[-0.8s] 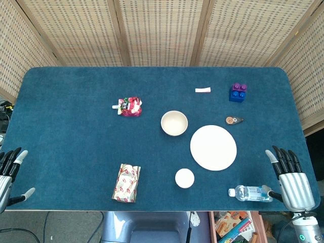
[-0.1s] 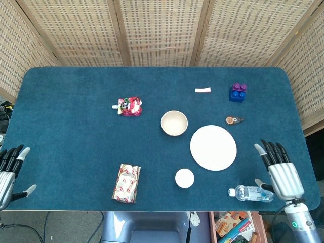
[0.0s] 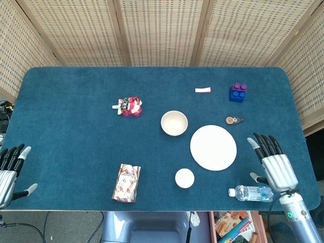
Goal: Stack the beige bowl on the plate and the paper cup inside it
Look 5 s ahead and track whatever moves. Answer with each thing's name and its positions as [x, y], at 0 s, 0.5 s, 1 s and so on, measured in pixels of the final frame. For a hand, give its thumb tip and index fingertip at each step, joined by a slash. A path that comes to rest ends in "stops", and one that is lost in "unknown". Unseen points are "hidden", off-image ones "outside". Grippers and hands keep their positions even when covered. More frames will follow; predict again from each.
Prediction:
beige bowl: [174, 123] [174, 123] [174, 123] [174, 123] [170, 122] [181, 116] [212, 132] [217, 141] [220, 145] [223, 148] [223, 148]
left robot hand: [37, 184]/[30, 147] [37, 180]/[30, 143] [35, 177]/[27, 140] [34, 174]/[24, 137] [33, 173]/[23, 136] [35, 175]/[26, 138] [39, 178]/[34, 142] [40, 180]/[35, 143] stops
right robot hand: [251, 174]/[248, 139] [213, 151]/[198, 122] [193, 146]/[179, 124] [180, 140]/[171, 126] [176, 134]/[171, 124] [190, 128]/[187, 118] [221, 145]/[217, 135] [226, 153]/[222, 144] [226, 163]/[214, 146] [223, 178]/[204, 158] [206, 191]/[189, 181]

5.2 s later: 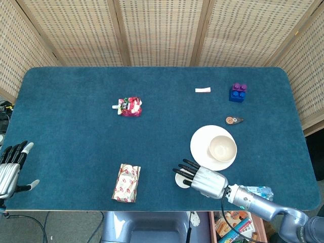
white paper cup: [185, 178] [185, 178] [180, 179] [189, 166] [216, 139] [225, 139] [225, 143] [223, 146] stops
right robot hand: [199, 191]/[184, 182] [195, 188]/[182, 180] [189, 186]/[179, 179] [197, 172]/[190, 165] [223, 146]/[220, 137] [234, 146]/[229, 136] [234, 151]/[229, 140] [235, 154]/[226, 142] [239, 159]/[229, 148] [242, 164]/[231, 151] [252, 175]/[245, 146]

